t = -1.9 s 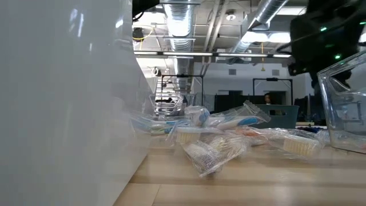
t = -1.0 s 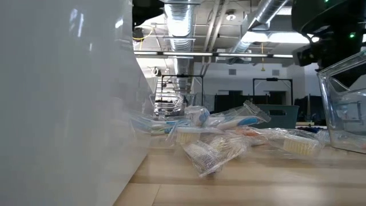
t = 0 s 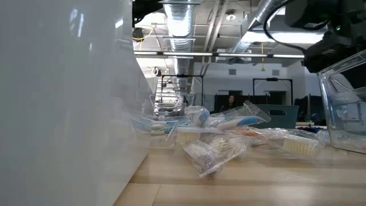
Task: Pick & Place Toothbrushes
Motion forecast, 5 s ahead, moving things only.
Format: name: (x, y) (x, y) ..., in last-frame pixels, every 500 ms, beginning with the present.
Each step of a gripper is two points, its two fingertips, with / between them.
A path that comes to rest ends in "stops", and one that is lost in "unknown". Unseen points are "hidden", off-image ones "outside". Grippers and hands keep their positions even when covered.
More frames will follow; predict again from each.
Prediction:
robot's right gripper: outside outside outside outside (351, 126)/outside (349, 127)/outside (362, 138)/outside (337, 142)/(357, 141) (359, 141)/outside (350, 134)/(348, 133) (353, 140)/(345, 138)

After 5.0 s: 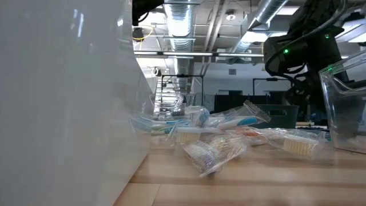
wrapped white and teal toothbrush: (325, 137) (324, 137) (323, 137) (322, 135) (309, 114) (263, 62) (210, 3) (183, 9) (182, 5) (181, 7) (176, 6)
robot's left gripper: (164, 1)/outside (164, 1)/outside (164, 1)/outside (164, 2)/outside (164, 2)/outside (164, 2)/outside (164, 4)/outside (164, 3)/(163, 0) (176, 3)/(174, 1) outside outside
robot's right gripper: (353, 140)/(345, 138) (336, 142)/(329, 140) (332, 141)/(326, 139) (330, 139)/(330, 139) (328, 120)/(328, 120) (258, 64)/(258, 64) outside outside outside outside outside

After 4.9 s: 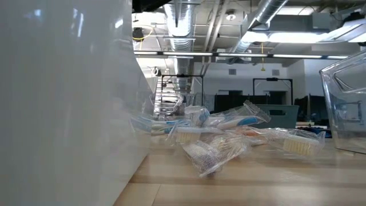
wrapped white and teal toothbrush: (177, 6) (170, 7) (175, 7) (176, 7) (176, 8) (176, 8) (173, 9) (161, 5) (154, 2) hidden hidden
robot's left gripper: outside outside outside outside outside outside (177, 6)/(177, 5) outside outside outside (55, 29)/(38, 25)

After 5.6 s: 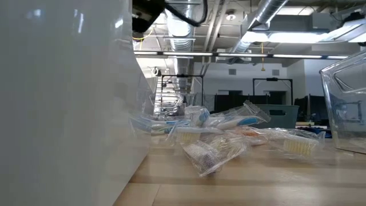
robot's left gripper: (62, 69)/(50, 67) (37, 96)/(19, 93) (50, 101)/(23, 98) (63, 100)/(22, 94) outside outside outside outside (186, 49)/(186, 45) (187, 84)/(188, 81) (192, 104)/(194, 104)
robot's right gripper: outside outside outside outside outside outside outside/(228, 2) outside outside stops

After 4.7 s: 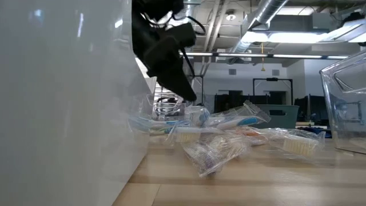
wrapped blue toothbrush: (178, 122) (178, 122) (178, 122) (178, 122) (178, 122) (178, 122) (179, 123) (182, 126) (182, 116) (183, 74) (183, 31)
robot's left gripper: (192, 101)/(194, 101) (189, 110)/(191, 110) (176, 121)/(178, 121) (179, 121)/(181, 121) (180, 120)/(182, 120) (181, 120)/(184, 119) (180, 123)/(182, 124) (183, 131)/(185, 132) (184, 128)/(185, 129) (190, 80)/(190, 80) (180, 36)/(180, 36)

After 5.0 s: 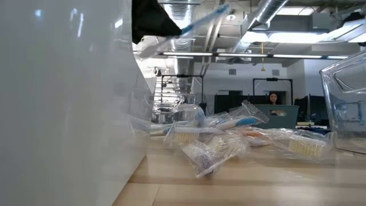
robot's left gripper: (180, 36)/(180, 36) outside outside outside outside outside outside outside outside outside outside

